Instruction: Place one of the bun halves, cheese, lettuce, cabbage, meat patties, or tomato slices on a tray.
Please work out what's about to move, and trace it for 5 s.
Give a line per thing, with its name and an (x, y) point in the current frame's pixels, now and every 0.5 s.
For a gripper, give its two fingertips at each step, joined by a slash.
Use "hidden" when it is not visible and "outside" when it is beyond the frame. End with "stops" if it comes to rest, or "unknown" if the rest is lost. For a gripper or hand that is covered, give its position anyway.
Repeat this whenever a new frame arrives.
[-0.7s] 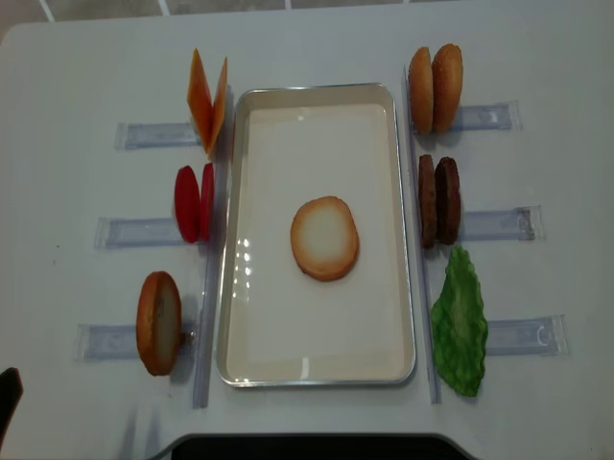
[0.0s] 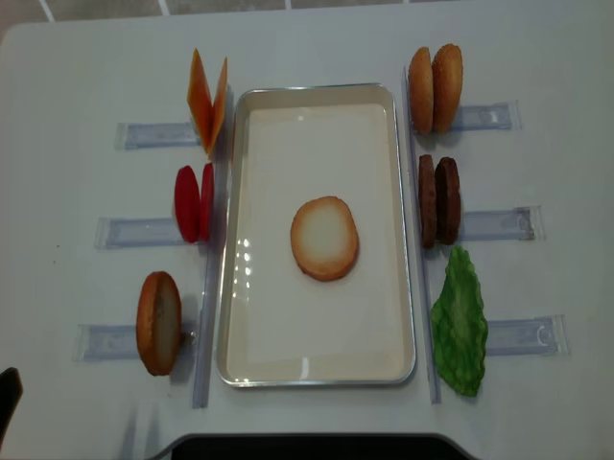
green lettuce leaf: (461, 315) (461, 315) (461, 315) (461, 315) (461, 315) (461, 315) (433, 267) (400, 213) (339, 200) (279, 235) (291, 232)
right gripper: outside outside outside (511, 249)/(545, 264) (479, 262)/(510, 275) (448, 276)/(475, 286) (423, 230)/(443, 237) (396, 175)/(409, 179) (338, 162)/(346, 165) (275, 198)/(284, 202) (286, 198)/(295, 202)

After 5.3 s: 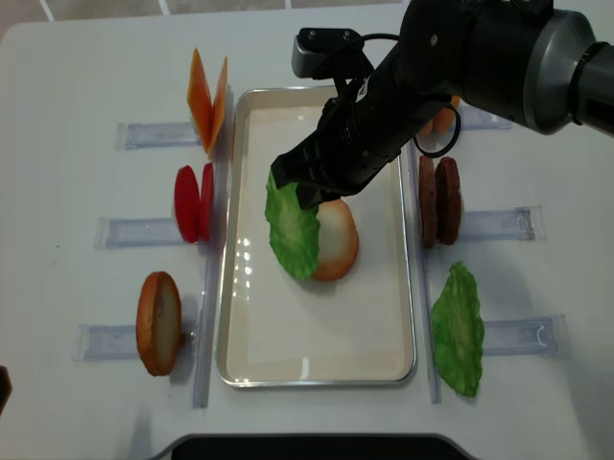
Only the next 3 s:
green lettuce leaf: (293, 223) (300, 228) (321, 240) stops
right gripper: (290, 188)/(299, 192) (295, 185)/(310, 193) (345, 165)/(368, 178) (498, 49)/(555, 42) outside outside outside

